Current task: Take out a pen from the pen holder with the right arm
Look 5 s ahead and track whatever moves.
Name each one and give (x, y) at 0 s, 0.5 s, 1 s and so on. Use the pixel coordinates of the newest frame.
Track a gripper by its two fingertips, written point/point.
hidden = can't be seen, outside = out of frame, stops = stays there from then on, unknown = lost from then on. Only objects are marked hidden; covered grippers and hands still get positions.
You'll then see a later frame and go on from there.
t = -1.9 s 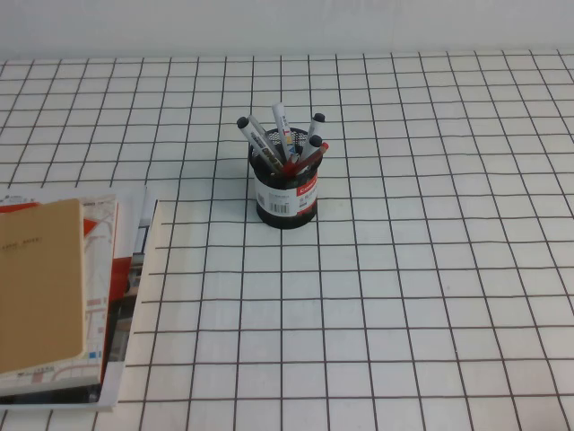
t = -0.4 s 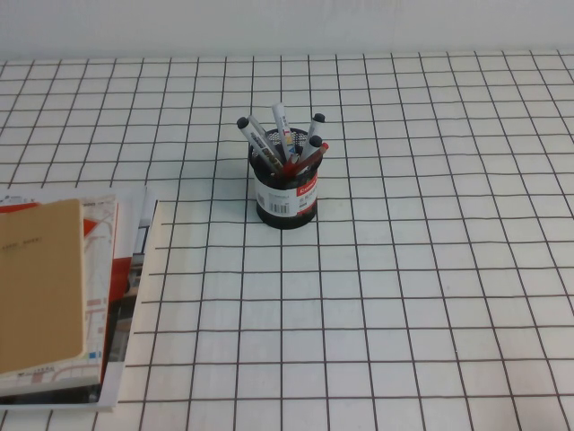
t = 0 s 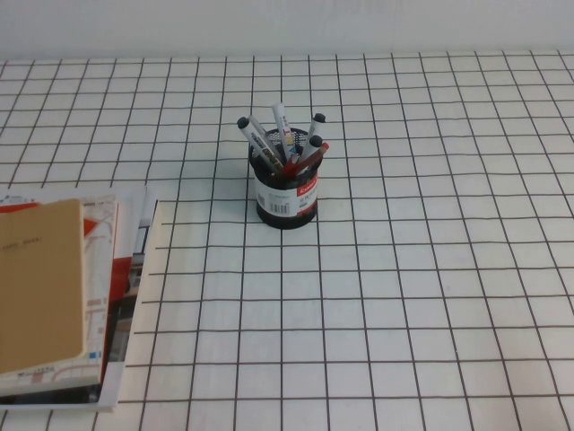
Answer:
red pencil: (297, 167) (297, 167) (297, 167) (297, 167) (297, 167) (297, 167) (297, 167) (296, 165) (293, 154) (291, 144) (284, 147)
black robot gripper: outside outside outside outside outside (303, 172)/(339, 164) (302, 147)/(333, 143) (304, 144)/(333, 140) (305, 126)/(328, 123) (306, 108)/(323, 105) (296, 96)/(310, 90)

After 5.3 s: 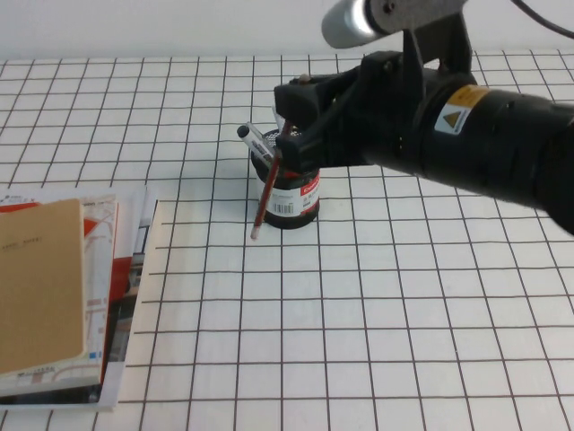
red pencil: (278, 162) (241, 298) (177, 314) (174, 311) (163, 311) (158, 311) stops
black robot gripper: (281, 93)/(294, 84) (234, 220)/(244, 217) (175, 239)/(185, 237) (175, 238)/(187, 238) (175, 237)/(196, 236) (174, 206)/(197, 201) (201, 217)/(222, 206) (313, 267)/(332, 255) (444, 323)/(459, 311) (485, 286)/(500, 278) outside

